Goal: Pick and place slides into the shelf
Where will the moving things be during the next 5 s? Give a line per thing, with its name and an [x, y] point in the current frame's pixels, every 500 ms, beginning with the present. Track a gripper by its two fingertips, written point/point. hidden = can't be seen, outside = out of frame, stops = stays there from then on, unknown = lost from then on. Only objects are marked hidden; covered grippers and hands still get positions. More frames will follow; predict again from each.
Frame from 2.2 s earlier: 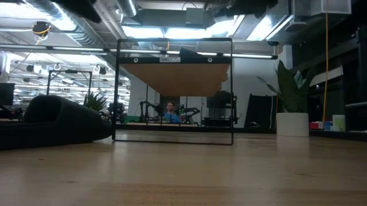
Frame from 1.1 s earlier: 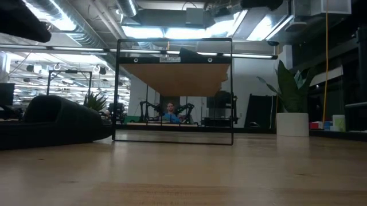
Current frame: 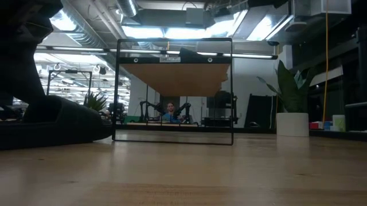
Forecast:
robot's left gripper: [44, 104]/[44, 104] [42, 110]/[55, 103] [66, 111]/[83, 101] [62, 117]/[80, 109] [4, 127]/[23, 123] outside/[15, 110] [27, 98]/[44, 89] [35, 105]/[52, 97] [38, 112]/[55, 104] [50, 115]/[65, 108] [55, 120]/[56, 120]
robot's right gripper: [249, 8]/[249, 8] [249, 8]/[249, 8] [250, 9]/[250, 9] [252, 14]/[252, 14] [253, 14]/[252, 14] [253, 14]/[252, 14] [253, 14]/[252, 14] [253, 14]/[253, 14] [253, 14]/[253, 14] [253, 13]/[253, 13] [259, 10]/[259, 10]

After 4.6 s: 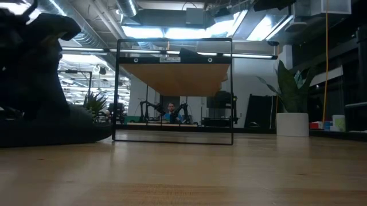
black slide sandal: [50, 124] [45, 124] [22, 94] [57, 11] hidden hidden [182, 3] [182, 10] [181, 22] [181, 33] [179, 40]
robot's left gripper: [53, 122]/[65, 115] [51, 119]/[51, 118] [23, 84]/[23, 84] outside outside outside outside [194, 5]/[194, 5] [192, 21]/[192, 21] [193, 25]/[193, 24] [192, 22]/[192, 21]
robot's right gripper: [255, 13]/[255, 13] [259, 10]/[259, 10] [259, 10]/[259, 10] [259, 9]/[259, 9] outside outside outside stops

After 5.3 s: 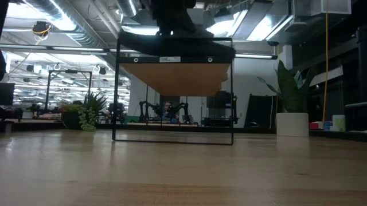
robot's left gripper: [191, 32]/[191, 31] [193, 39]/[194, 34] [190, 46]/[193, 36] [182, 41]/[184, 30] [173, 23]/[174, 12] outside outside [121, 8]/[121, 7] [96, 21]/[96, 21] [89, 40]/[89, 40] [90, 42]/[90, 42]
robot's right gripper: outside outside outside outside outside outside outside [280, 9]/[280, 9] outside [272, 13]/[272, 13] [269, 48]/[269, 48]

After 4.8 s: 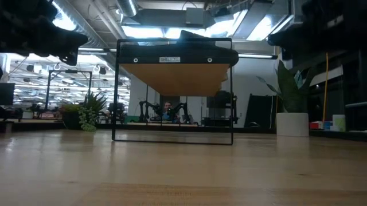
robot's left gripper: [86, 40]/[86, 40] [98, 49]/[98, 48] [104, 60]/[104, 60] [105, 64]/[105, 64] stops
robot's right gripper: [269, 39]/[269, 39] [265, 54]/[265, 54] [263, 66]/[263, 66] [265, 66]/[265, 66] [267, 80]/[267, 80] [270, 69]/[269, 70] [305, 34]/[303, 35] [326, 31]/[323, 31] stops

